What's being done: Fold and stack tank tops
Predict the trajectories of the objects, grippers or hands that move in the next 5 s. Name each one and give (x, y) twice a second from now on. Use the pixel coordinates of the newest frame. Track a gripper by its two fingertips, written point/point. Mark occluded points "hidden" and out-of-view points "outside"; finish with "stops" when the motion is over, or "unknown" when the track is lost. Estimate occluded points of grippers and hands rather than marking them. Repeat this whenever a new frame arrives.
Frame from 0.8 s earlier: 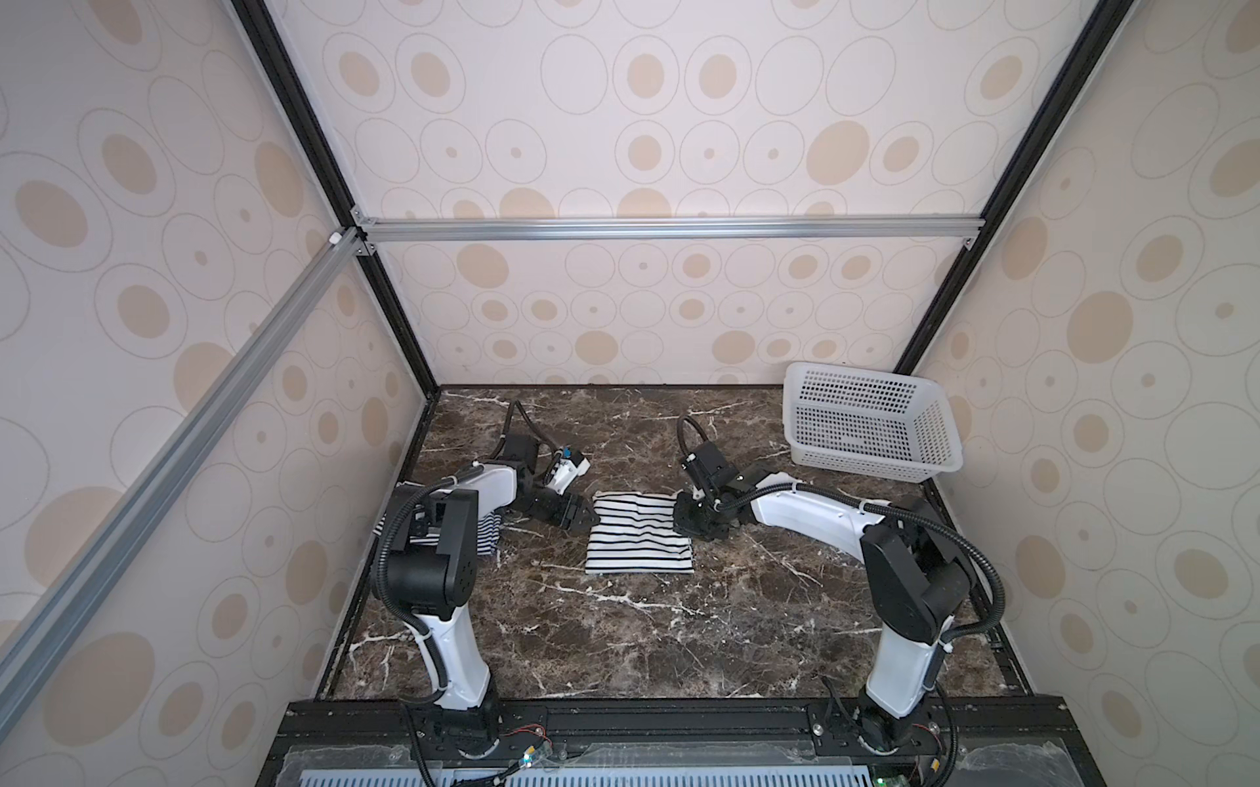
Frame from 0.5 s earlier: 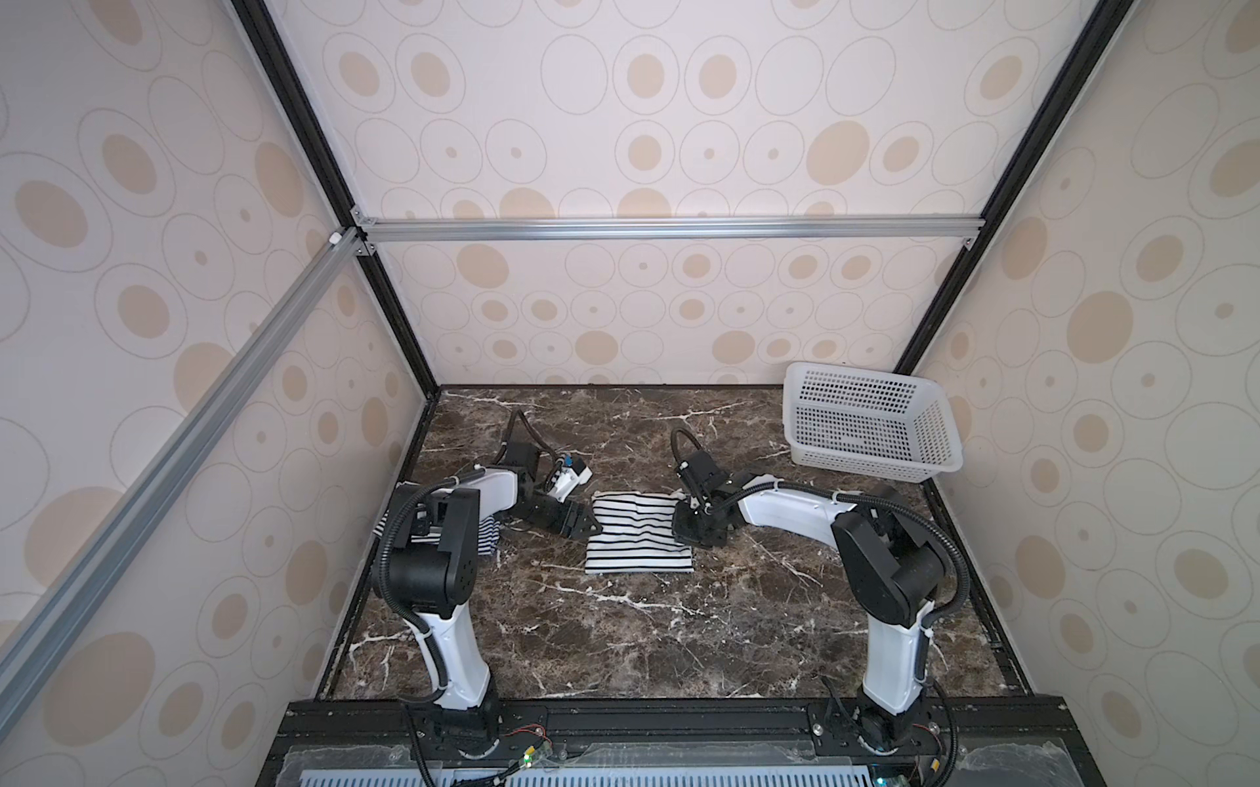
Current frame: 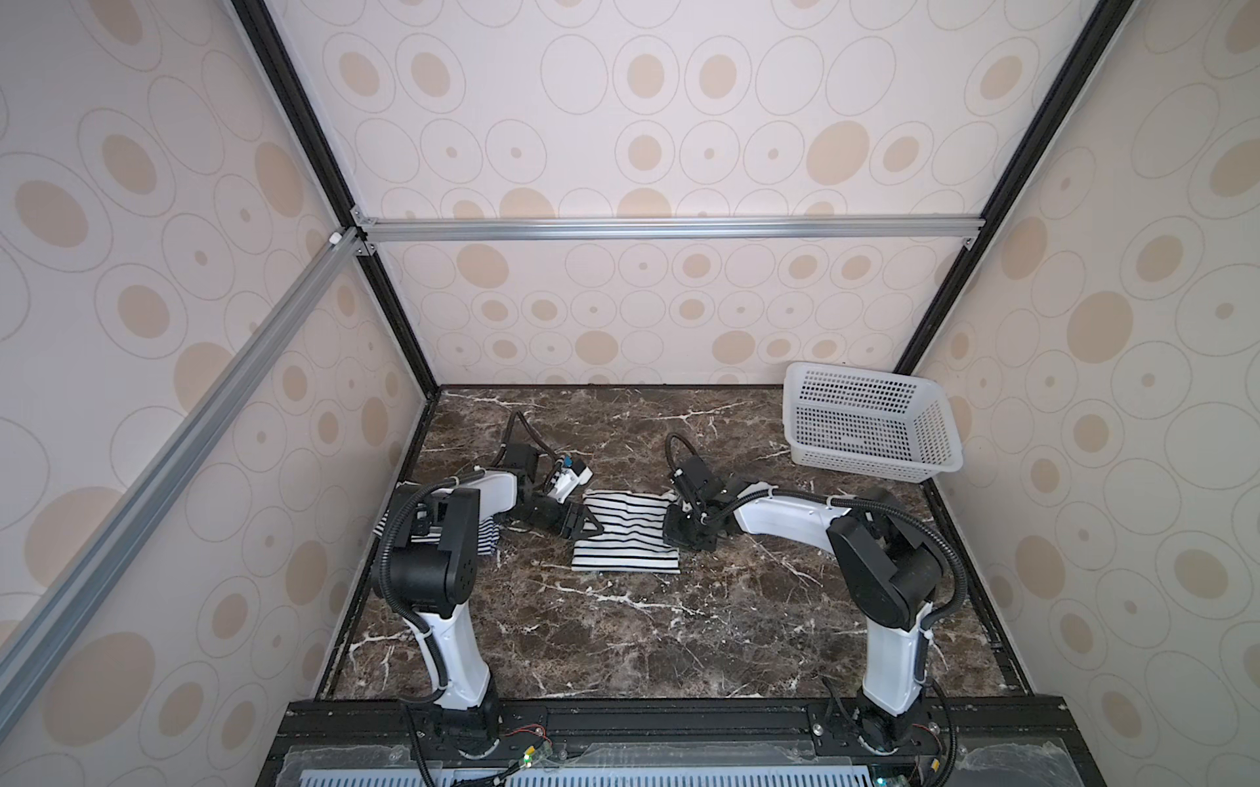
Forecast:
black-and-white striped tank top: (628, 531) (616, 531) (598, 534) (562, 523) (511, 501) (476, 490) (458, 493) (452, 503) (446, 508) (439, 512) (435, 514)
left gripper: (604, 527)/(598, 535) (604, 523)/(598, 531) (582, 523)/(576, 531) (547, 509)/(541, 517) (502, 484)/(496, 492) (471, 474)/(465, 482) (455, 478)/(449, 486) (440, 490)/(434, 497) (425, 493)/(419, 501) (410, 495)/(405, 503) (407, 510)/(400, 515)

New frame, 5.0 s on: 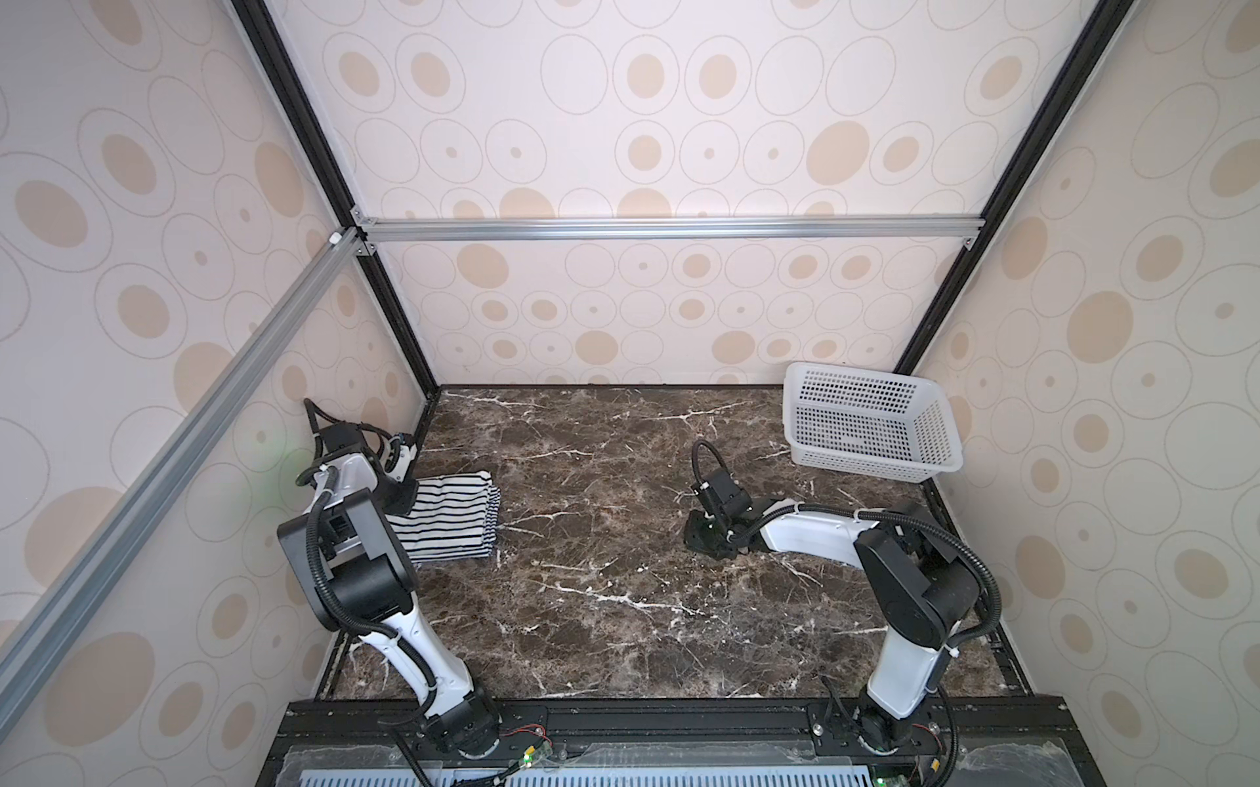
left gripper: (407, 510)/(400, 515) (409, 514)/(400, 525) (455, 464)/(451, 494) (522, 493)/(516, 526) (532, 506)/(527, 540) (539, 506)/(536, 538) stops
right gripper: (687, 529)/(687, 547) (687, 529)/(687, 547) (715, 488)/(711, 519) (790, 484)/(789, 518) (794, 497)/(795, 529) stops

